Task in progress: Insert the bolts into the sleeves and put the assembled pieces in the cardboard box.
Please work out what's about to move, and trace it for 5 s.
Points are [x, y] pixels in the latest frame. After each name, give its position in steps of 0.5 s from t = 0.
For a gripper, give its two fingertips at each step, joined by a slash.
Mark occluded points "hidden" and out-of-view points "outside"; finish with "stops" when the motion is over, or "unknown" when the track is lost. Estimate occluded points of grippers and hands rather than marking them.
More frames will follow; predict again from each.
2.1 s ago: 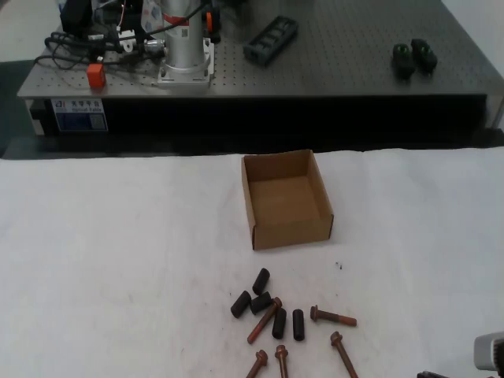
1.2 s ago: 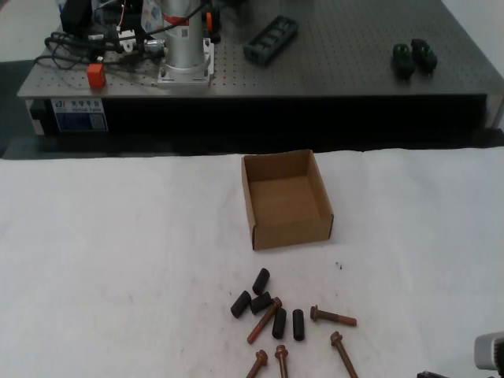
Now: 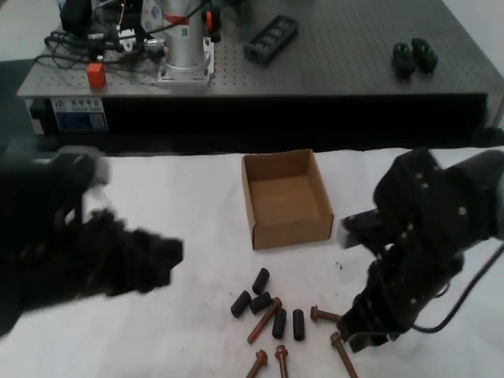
copper-colored bolt: [346, 358] [346, 358] [354, 360] [350, 326] [351, 308] [355, 303] [338, 265] [314, 173] [305, 130] [301, 144] [289, 150]
black cylindrical sleeve: [240, 304] [240, 304] [240, 304] [242, 306] [243, 307] [243, 308] [249, 257] [271, 225] [289, 209] [294, 186] [288, 154]
left gripper: [180, 252]/[172, 244] [224, 252]/[204, 257] [242, 306]/[217, 302] [252, 309]/[230, 299] [254, 313]/[236, 301] [250, 317]/[236, 307] [255, 267]/[242, 260] [279, 236]/[265, 225] [297, 221]/[284, 207] [303, 197]/[290, 182] [296, 161]/[283, 150]
right gripper: [352, 344]/[375, 335] [339, 361]/[362, 357] [346, 358]/[359, 353] [342, 325]/[355, 318] [343, 307]/[355, 300] [347, 301]/[360, 294] [329, 260]/[341, 252] [306, 162]/[318, 155] [298, 117]/[310, 109] [294, 129]/[306, 121] [320, 152]/[331, 142]

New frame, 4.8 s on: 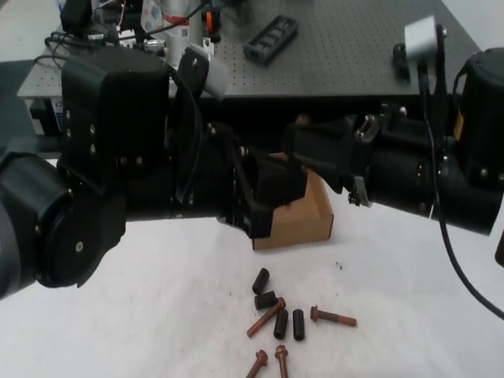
copper-colored bolt: [295, 161] [280, 132] [292, 174] [308, 197] [311, 200] stops
copper-colored bolt: [333, 317] [333, 317] [333, 317] [333, 317] [333, 318] [368, 329] [393, 341] [406, 355] [392, 318] [372, 269] [348, 214]
black cylindrical sleeve: [293, 174] [280, 123] [293, 165] [308, 194] stops
black cylindrical sleeve: [261, 281] [261, 281] [261, 281] [261, 281] [261, 281] [261, 281] [261, 281] [261, 281] [267, 261] [274, 236] [285, 218]
left gripper: [302, 184]/[289, 169] [287, 126]/[274, 120] [300, 167]/[286, 164] [310, 179]/[287, 182] [297, 111]/[275, 113] [289, 219]/[266, 209] [279, 284]/[259, 269] [269, 284]/[254, 274] [273, 266]/[259, 257] [281, 244]/[267, 234] [292, 229]/[279, 217]
right gripper: [287, 143]/[301, 135] [368, 165]/[377, 151] [375, 298]/[393, 275] [343, 323]/[352, 298] [328, 328]/[331, 308] [360, 330]/[368, 317] [384, 337]/[396, 329] [396, 352]/[409, 344] [383, 314]/[396, 306] [363, 264]/[375, 256] [341, 206]/[353, 199]

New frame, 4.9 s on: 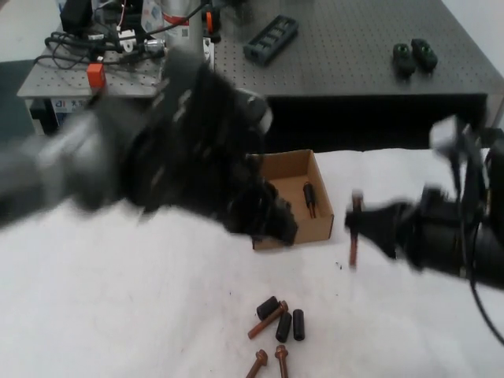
copper-colored bolt: [355, 230] [320, 150] [315, 172] [297, 216] [298, 202] [300, 189] [297, 199] [291, 211] stops
black cylindrical sleeve: [280, 217] [302, 226] [305, 221] [298, 206] [299, 193] [300, 180] [295, 192] [288, 206] [285, 209] stops
left gripper: [287, 226]/[274, 216] [311, 239]/[299, 223] [313, 232]/[302, 217] [307, 216]/[295, 202] [307, 199]/[294, 191] [306, 183]/[293, 180] [309, 181]/[287, 183] [272, 112]/[246, 114] [252, 131]/[228, 130] [263, 241]/[239, 235] [268, 319]/[245, 310]
right gripper: [347, 223]/[359, 216] [314, 139]/[327, 131] [310, 159]/[322, 150] [298, 184]/[310, 173] [336, 233]/[345, 223] [374, 282]/[380, 272] [358, 293]/[373, 272] [312, 311]/[333, 301] [300, 322]/[319, 324] [313, 320]/[329, 321] [337, 311]/[351, 310]

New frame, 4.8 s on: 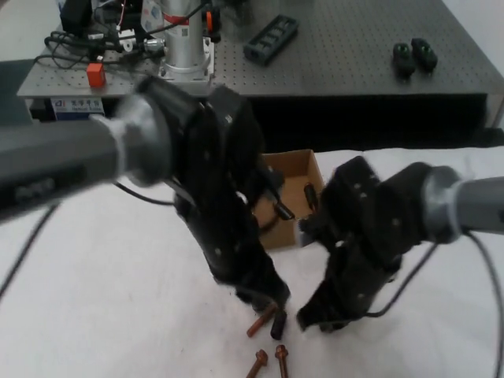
copper-colored bolt: [254, 371] [252, 371] [251, 371] [257, 356] [321, 202] [331, 197] [327, 182] [334, 178] [336, 176] [298, 175] [293, 198]
black cylindrical sleeve: hidden hidden [413, 270] [425, 265] [339, 302] [322, 261] [322, 238] [332, 203] [335, 166] [296, 168] [291, 191]
left gripper: [269, 307]/[245, 298] [265, 337]/[246, 328] [261, 367]/[246, 358] [268, 353]/[254, 345] [331, 187]/[319, 178] [340, 180]/[328, 172] [336, 163]/[323, 155] [341, 150]/[323, 139] [329, 144]/[305, 129] [250, 181]/[230, 166] [238, 234]/[224, 218]
right gripper: [321, 319]/[335, 319] [360, 300]/[374, 296] [398, 281]/[412, 274] [417, 272]/[432, 264] [332, 309]/[342, 297] [316, 266]/[326, 255] [315, 243]/[326, 232] [324, 208]/[336, 197] [326, 171]/[338, 161] [288, 171]/[302, 166] [288, 187]/[304, 182]

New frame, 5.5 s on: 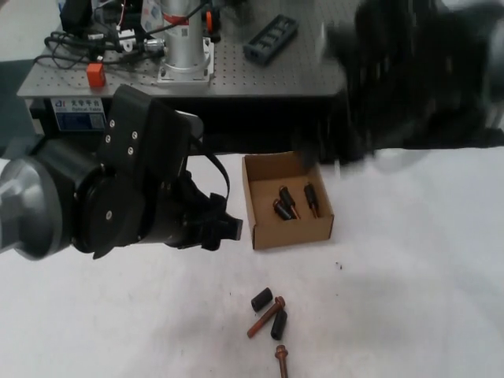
copper-colored bolt: [283, 369] [283, 369] hidden [390, 303] [436, 304] [449, 304] [450, 305] [450, 305] [450, 305] [428, 254] [390, 169]
black cylindrical sleeve: [279, 324] [279, 324] [279, 324] [279, 324] [279, 324] [283, 326] [287, 329] [289, 330] [289, 330] [297, 289] [310, 221]
left gripper: [225, 234]/[211, 218] [194, 224]/[178, 209] [191, 237]/[175, 222] [252, 271]/[231, 270] [294, 325]/[265, 315] [299, 332]/[274, 321] [297, 328]/[278, 319] [298, 335]/[281, 326] [296, 341]/[281, 331] [304, 301]/[291, 290] [318, 233]/[306, 219]
right gripper: [303, 159]/[328, 148] [272, 368]/[298, 369] [276, 374]/[292, 372] [360, 317]/[374, 310] [428, 303]/[442, 296] [441, 304]/[455, 297] [442, 305]/[456, 298] [443, 306]/[456, 298] [443, 306]/[456, 298] [420, 255]/[433, 247] [381, 170]/[394, 161]

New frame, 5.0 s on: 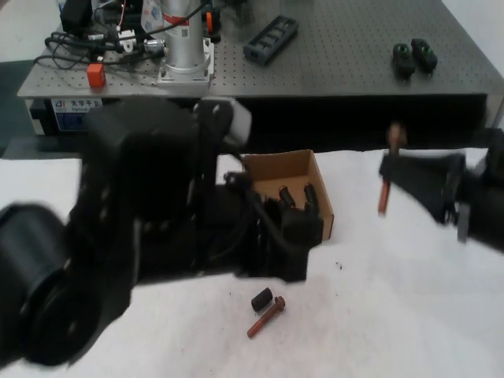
copper-colored bolt: [390, 169] [333, 150] [336, 144] [321, 184] [292, 166] [281, 168] [279, 199] [276, 210] [276, 211] hidden hidden
black cylindrical sleeve: [310, 221] [333, 228] [324, 213] [319, 202] [292, 157] [282, 158] [281, 193] [278, 207] [277, 209] hidden hidden
left gripper: [318, 233]/[306, 219] [341, 243]/[328, 225] [333, 224]/[320, 209] [328, 210]/[315, 196] [301, 163]/[287, 154] [289, 161]/[275, 158] [292, 181]/[270, 183] [271, 117]/[245, 119] [209, 116]/[185, 107] [170, 138]/[150, 122] [164, 133]/[144, 115]
right gripper: [381, 170]/[394, 161] [324, 152]/[338, 143] [328, 143]/[342, 134] [322, 166]/[333, 155] [359, 196]/[367, 184] [390, 236]/[396, 226] [393, 254]/[400, 243] [357, 275]/[373, 253] [290, 301]/[314, 293] [261, 310]/[280, 316] [262, 310]/[274, 317]

